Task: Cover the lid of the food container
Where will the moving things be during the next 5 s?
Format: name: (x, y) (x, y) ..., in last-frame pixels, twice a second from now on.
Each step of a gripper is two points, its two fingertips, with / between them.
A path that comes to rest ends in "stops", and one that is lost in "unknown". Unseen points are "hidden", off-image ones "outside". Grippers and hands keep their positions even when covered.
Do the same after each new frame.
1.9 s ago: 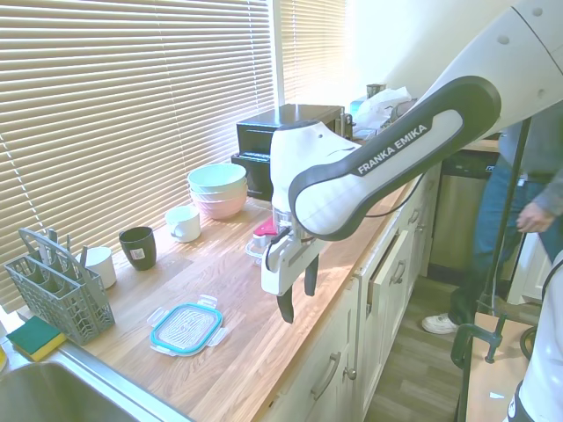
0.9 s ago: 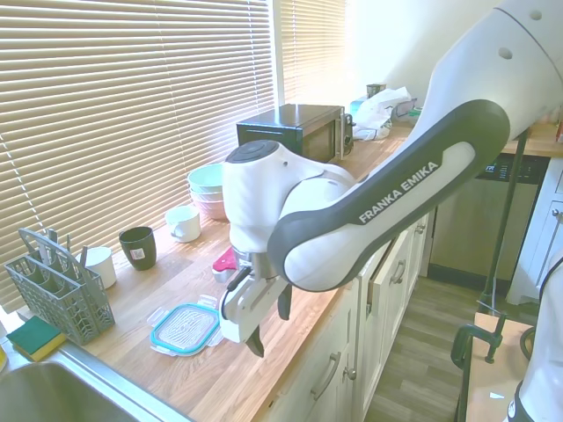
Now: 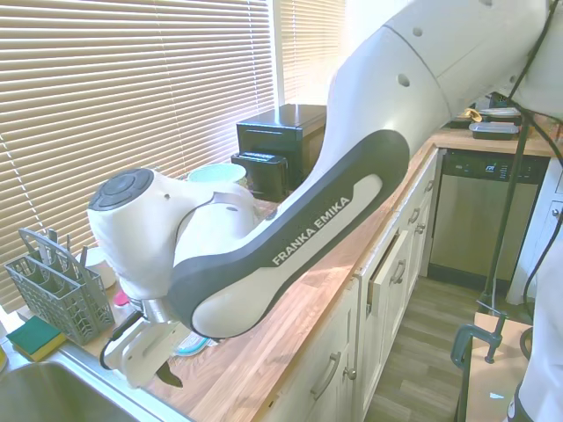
clear lid with blue rim: (186, 328) (186, 328) (186, 328) (186, 328) (186, 328) (186, 328) (186, 328) (190, 326) (196, 322) (203, 318) (211, 318)
robot gripper: (181, 386)/(217, 342) (171, 371)/(207, 328) (171, 371)/(205, 328) (168, 371)/(202, 328) (165, 370)/(198, 327) (158, 360)/(191, 319) (158, 357)/(188, 317) (163, 353)/(188, 319) (170, 349)/(188, 323) (178, 343)/(186, 332) (179, 334)/(184, 329)

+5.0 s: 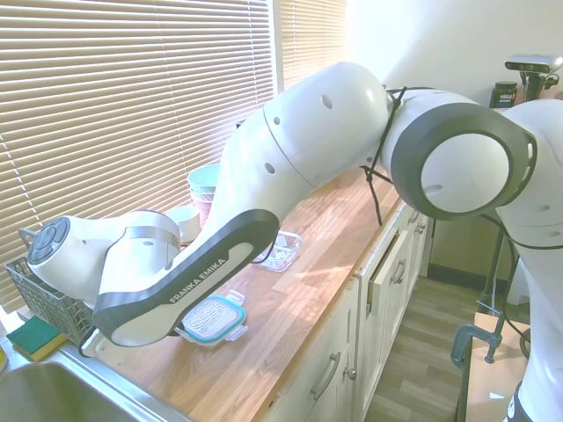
clear lid with blue rim: (211, 318) (209, 311) (213, 307) (219, 294) (233, 260) (244, 242) (251, 237) (260, 232) (268, 230) (274, 228) (278, 232)
robot gripper: (179, 334)/(184, 329) (178, 314)/(183, 308) (191, 293)/(196, 287) (204, 268)/(209, 263) (220, 233)/(225, 228) (232, 215)/(237, 211) (239, 211)/(245, 207) (251, 205)/(256, 202) (263, 201)/(267, 198) (273, 199)/(277, 196) (281, 205)/(284, 202)

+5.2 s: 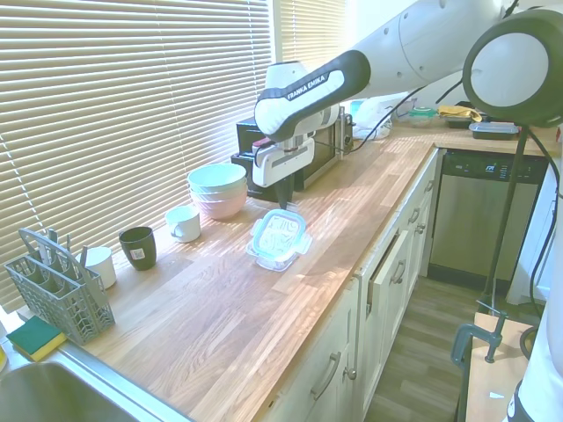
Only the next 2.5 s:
robot gripper: (283, 209)/(287, 207) (284, 214)/(288, 211) (285, 219)/(288, 216) (286, 222)/(289, 219) stops

